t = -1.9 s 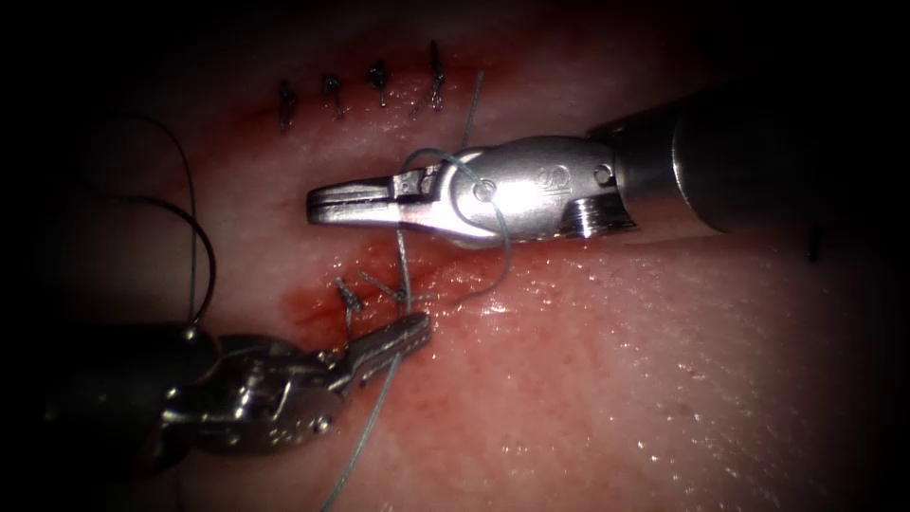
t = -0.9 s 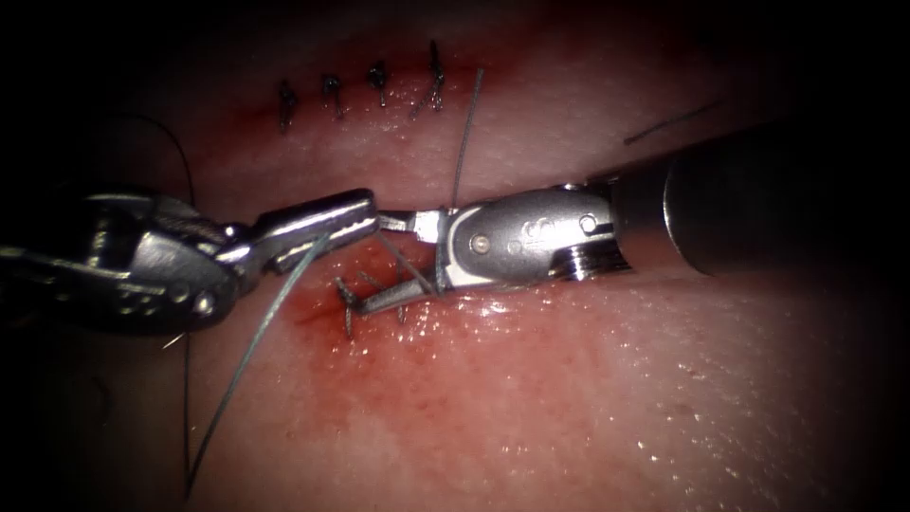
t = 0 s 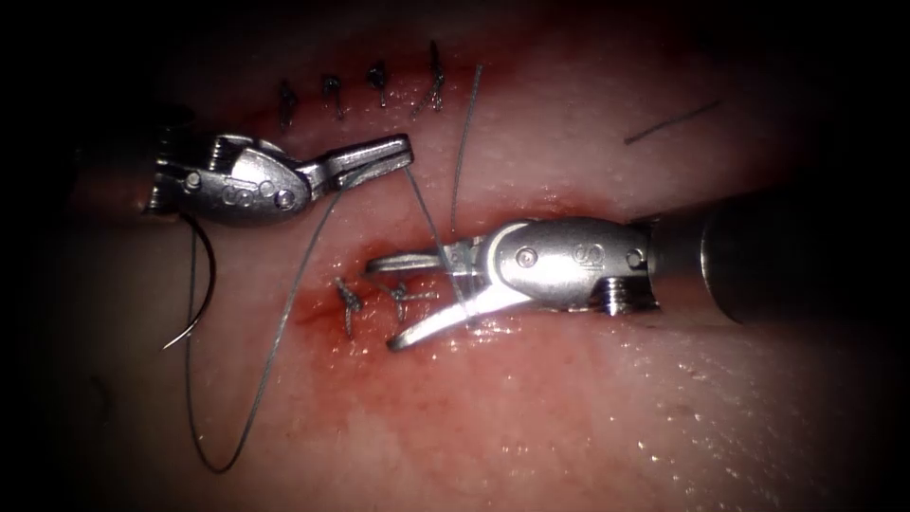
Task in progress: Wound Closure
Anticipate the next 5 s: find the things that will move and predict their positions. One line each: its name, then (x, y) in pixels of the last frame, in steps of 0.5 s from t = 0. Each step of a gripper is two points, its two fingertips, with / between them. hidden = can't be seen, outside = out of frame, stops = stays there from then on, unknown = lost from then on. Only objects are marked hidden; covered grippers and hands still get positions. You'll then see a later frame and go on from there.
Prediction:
blue-grey suture thread: (309, 263) (317, 275) (326, 287) (330, 293) (331, 290) (331, 288) (324, 292) (302, 295) (286, 268) (296, 240) (306, 213)
left gripper: (407, 139)/(411, 161) (423, 183)/(428, 201) (440, 226)/(444, 241) (459, 230)/(462, 249) (466, 221)/(469, 239) (468, 215)/(471, 233) (449, 222)/(452, 240) (392, 201)/(395, 219) (357, 123)/(361, 140) (381, 46)/(385, 57) (400, 0)/(404, 4)
right gripper: (367, 267)/(390, 346) (396, 219)/(405, 298) (426, 170)/(421, 250) (444, 131)/(422, 195) (455, 133)/(430, 185) (455, 136)/(431, 173) (409, 141)/(404, 151) (410, 219)/(405, 230) (435, 270)/(429, 282) (442, 299)/(436, 311) (447, 315)/(440, 328)

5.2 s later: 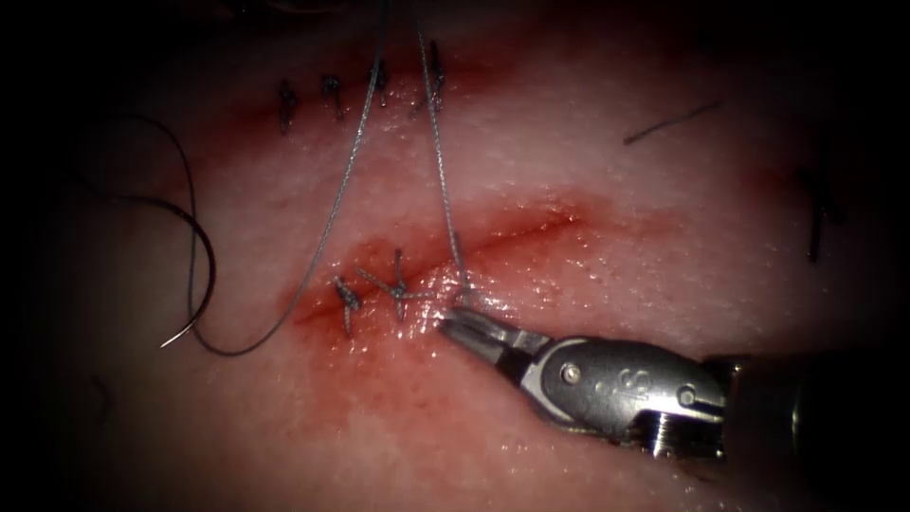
blue-grey suture thread: (309, 203) (290, 198) (282, 195) (287, 195) (291, 196) (285, 221) (273, 266) (279, 316) (284, 324) (288, 314) (290, 308)
left gripper: (404, 0)/(408, 0) (341, 0)/(346, 0) (313, 0)/(317, 0) (326, 0)/(330, 0) (333, 0)/(337, 0) (375, 32)/(378, 45) (392, 137)/(395, 161) (395, 287)/(395, 310) (408, 346)/(408, 367) (410, 304)/(411, 323) (415, 277)/(416, 296)
right gripper: (448, 314)/(441, 327) (456, 343)/(448, 357) (468, 361)/(459, 377) (475, 385)/(466, 401) (466, 394)/(458, 410) (498, 372)/(469, 436) (502, 351)/(495, 374) (434, 257)/(434, 273) (354, 192)/(353, 209) (376, 234)/(382, 252) (396, 281)/(418, 307)

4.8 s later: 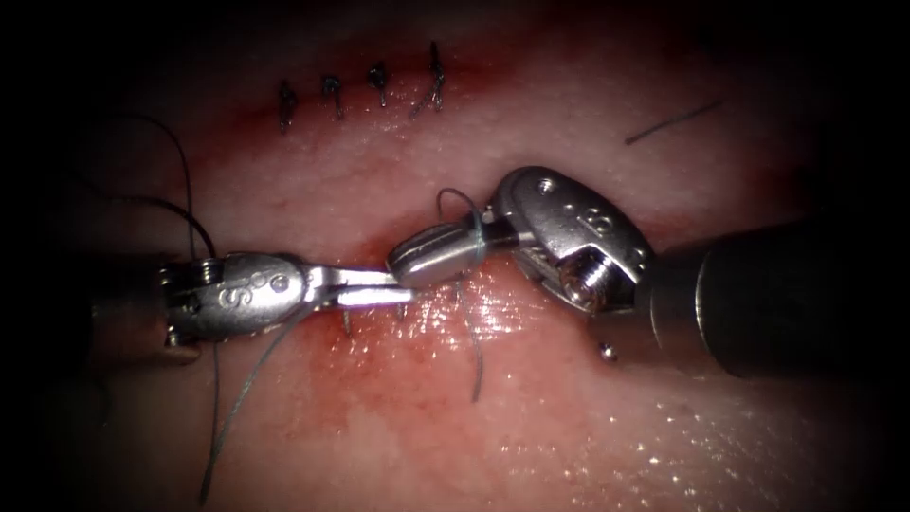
blue-grey suture thread: (290, 307) (289, 310) (289, 313) (289, 330) (299, 373) (316, 373) (317, 367) (318, 363) (317, 360) (309, 341) (291, 299)
curved suture needle: (193, 259) (193, 259) (193, 259) (193, 259) (193, 259) (200, 286) stops
left gripper: (411, 279)/(412, 297) (421, 274)/(422, 293) (431, 270)/(431, 289) (428, 336)/(428, 355) (442, 489)/(442, 509) outside outside outside outside outside (472, 199)/(472, 225)
right gripper: (390, 259)/(400, 277) (404, 315)/(446, 352) (419, 371)/(492, 427) (425, 359)/(453, 386) (432, 323)/(444, 337) (435, 228)/(446, 243) (422, 193)/(432, 209) (415, 176)/(423, 193) (411, 150)/(422, 192) (401, 150)/(414, 216) (387, 222)/(391, 249)

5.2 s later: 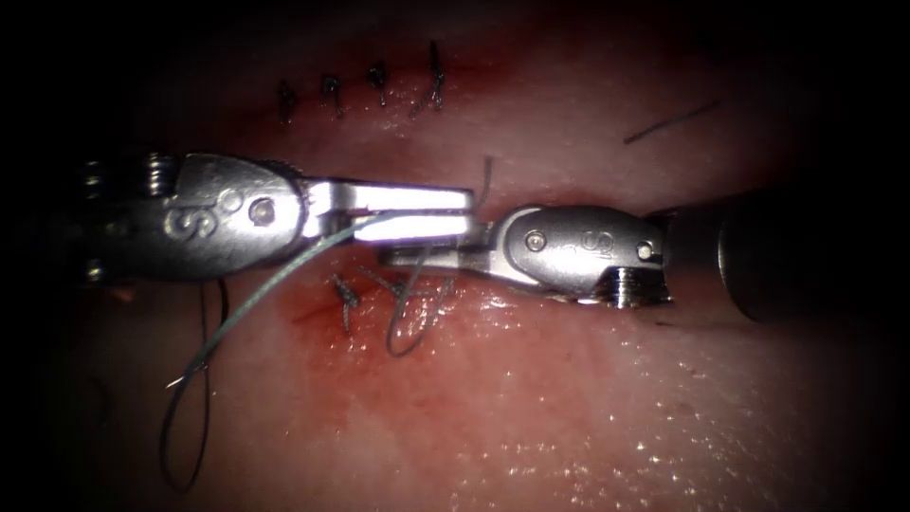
blue-grey suture thread: (284, 282) (282, 271) (283, 276) (288, 288) (306, 306) (322, 317) (324, 316) (321, 316) (315, 318) (303, 304) (300, 287)
left gripper: (472, 199)/(472, 225) (452, 160)/(452, 183) (419, 164)/(419, 184) (401, 211)/(402, 230) (434, 261)/(435, 279) (473, 283)/(473, 300) (478, 277)/(478, 294) (469, 282)/(469, 299) (451, 291)/(451, 308) (415, 247)/(416, 264) (380, 173)/(382, 189)
right gripper: (381, 250)/(381, 262) (312, 298)/(313, 315) (307, 313)/(308, 332) (355, 255)/(354, 274) (417, 191)/(412, 207) (468, 167)/(451, 189) (485, 177)/(451, 208) (469, 190)/(439, 211) (440, 194)/(427, 207) (432, 193)/(425, 203) (438, 201)/(431, 213)

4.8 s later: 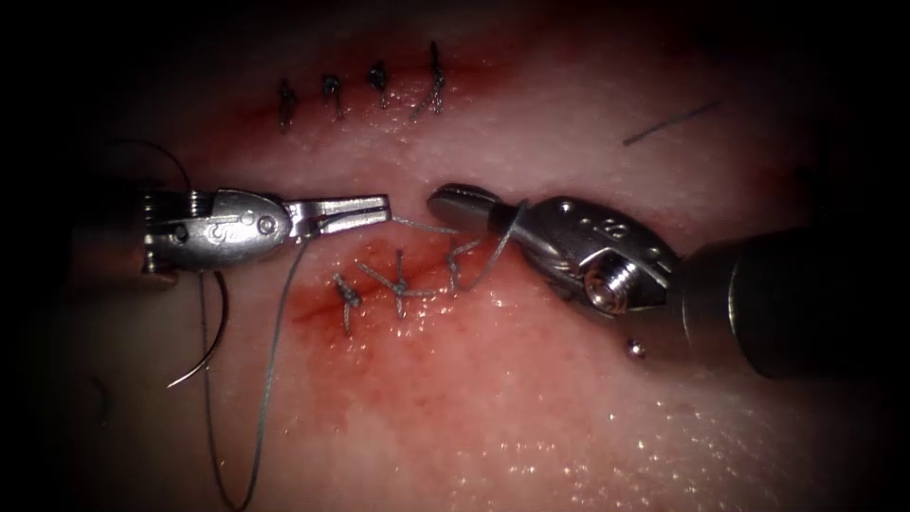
blue-grey suture thread: (293, 290) (310, 282) (291, 236) (290, 222) (286, 220) (279, 225) (281, 237) (281, 242) (280, 237) stops
left gripper: (387, 201)/(388, 216) (370, 131)/(374, 148) (318, 9)/(324, 26) (296, 0)/(302, 0) (284, 0)/(290, 0) (285, 0)/(291, 3) (335, 0)/(342, 11) (367, 0)/(375, 9) (369, 0)/(377, 0) (375, 0)/(384, 2) (397, 0)/(405, 6)
right gripper: (435, 191)/(428, 202) (442, 218)/(437, 229) (445, 259)/(438, 273) (462, 300)/(455, 315) (473, 320)/(466, 334) (478, 317)/(467, 344) (486, 293)/(466, 349) (484, 265)/(459, 339) (462, 224)/(436, 299) (431, 193)/(403, 268) (399, 188)/(371, 264)

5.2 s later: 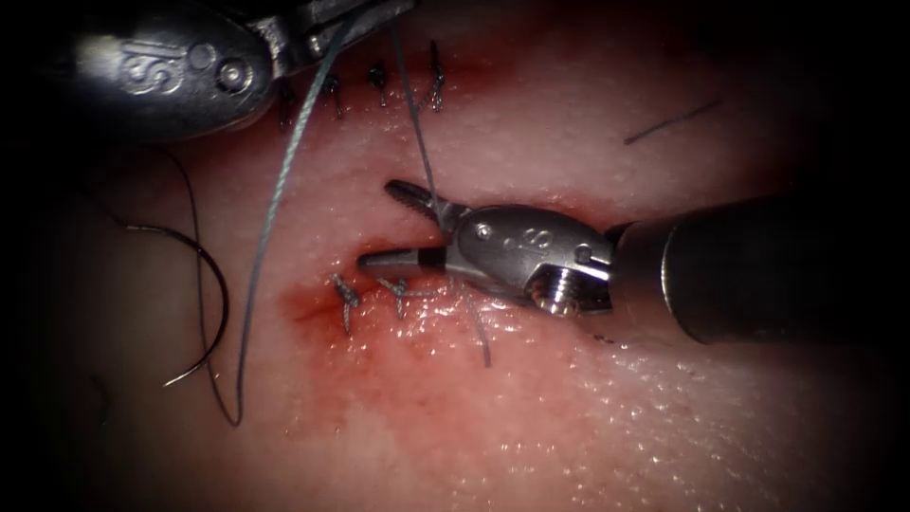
blue-grey suture thread: (283, 233) (282, 236) (264, 330) (216, 384) (213, 378) (209, 372) stops
left gripper: (405, 0)/(414, 7) (422, 0)/(431, 23) (390, 252)/(400, 289) outside outside (425, 276)/(454, 375) (463, 300)/(491, 388) (492, 325)/(507, 368) (500, 330)/(506, 348) (472, 307)/(478, 325) (462, 300)/(468, 317)
right gripper: (387, 186)/(358, 262) (355, 199)/(348, 212) (455, 198)/(434, 242) (597, 162)/(574, 212) (585, 167)/(564, 233) (573, 172)/(553, 253) (565, 176)/(548, 265) (568, 179)/(552, 268) (567, 190)/(555, 280) (510, 230)/(516, 319) (428, 247)/(444, 331)

